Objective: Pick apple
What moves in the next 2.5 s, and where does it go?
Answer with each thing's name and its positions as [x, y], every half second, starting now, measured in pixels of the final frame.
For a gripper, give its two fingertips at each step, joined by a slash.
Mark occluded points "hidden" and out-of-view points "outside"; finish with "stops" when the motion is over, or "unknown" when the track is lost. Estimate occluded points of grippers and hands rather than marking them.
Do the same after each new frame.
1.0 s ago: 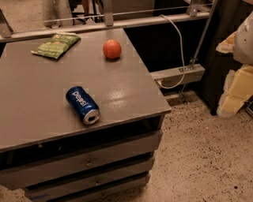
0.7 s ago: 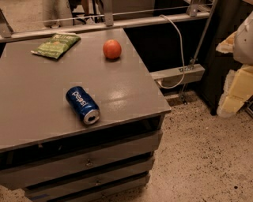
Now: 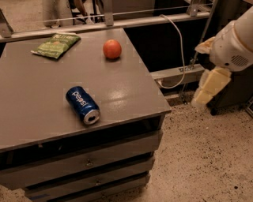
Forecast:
robot gripper with yellow fingers: [196, 105]/[196, 49] [163, 91]/[168, 47] [135, 82]/[143, 47] [119, 71]/[130, 41] [110, 65]/[121, 40] [105, 62]/[115, 39]

